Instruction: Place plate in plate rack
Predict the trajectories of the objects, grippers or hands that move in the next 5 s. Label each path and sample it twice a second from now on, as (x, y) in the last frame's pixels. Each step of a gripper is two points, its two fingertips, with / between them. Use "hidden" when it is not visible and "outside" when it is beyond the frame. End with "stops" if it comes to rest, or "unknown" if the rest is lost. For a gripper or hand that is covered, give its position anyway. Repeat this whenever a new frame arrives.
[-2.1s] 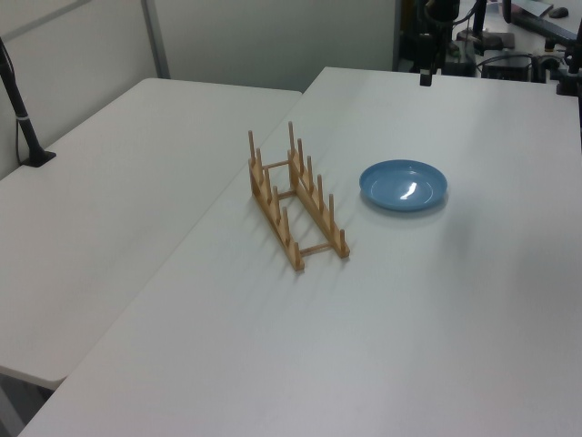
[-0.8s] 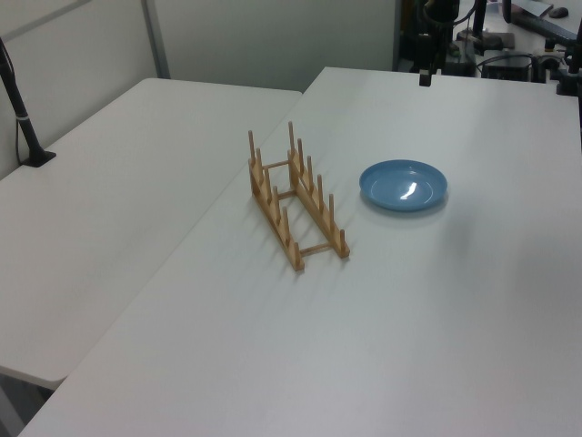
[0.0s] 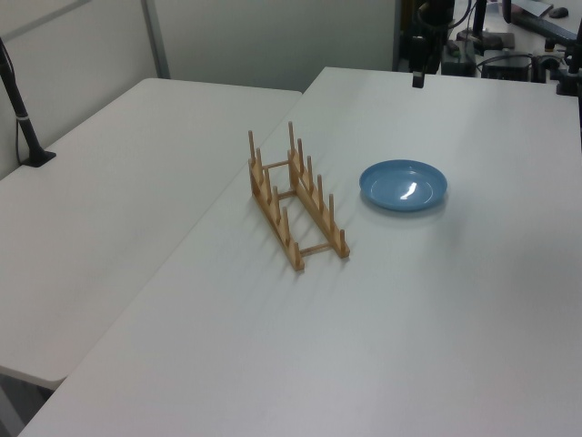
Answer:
blue plate: (403, 186) (403, 186) (403, 186) (403, 186) (403, 186) (403, 185) (401, 183) (397, 181) (394, 178) (388, 164) (371, 131)
gripper: (432, 71)/(417, 88) (423, 100)/(411, 117) (421, 125)/(413, 141) (416, 143)/(409, 157) (414, 157)/(408, 170) (410, 162)/(406, 172) (407, 164)/(406, 168) (406, 164)/(405, 166) (402, 154)/(401, 156) (398, 141)/(397, 142) (387, 105)/(387, 106)

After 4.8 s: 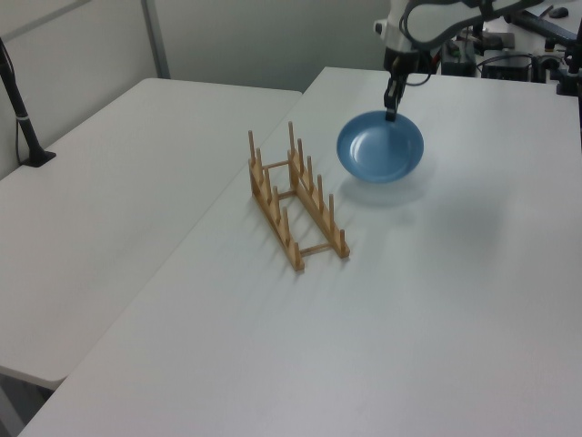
blue plate: (380, 147) (357, 107) (322, 71) (300, 70) (293, 75) (280, 88) (276, 91) (275, 110) (273, 131) stops
gripper: (391, 118)/(390, 120) (370, 77)/(369, 78) (339, 37)/(338, 39) (320, 34)/(319, 36) (314, 37)/(313, 39) (299, 49)/(298, 52) (294, 50)/(293, 52) (291, 69)/(290, 72) (292, 76)/(287, 95) (293, 67)/(274, 99) (311, 76)/(282, 90)

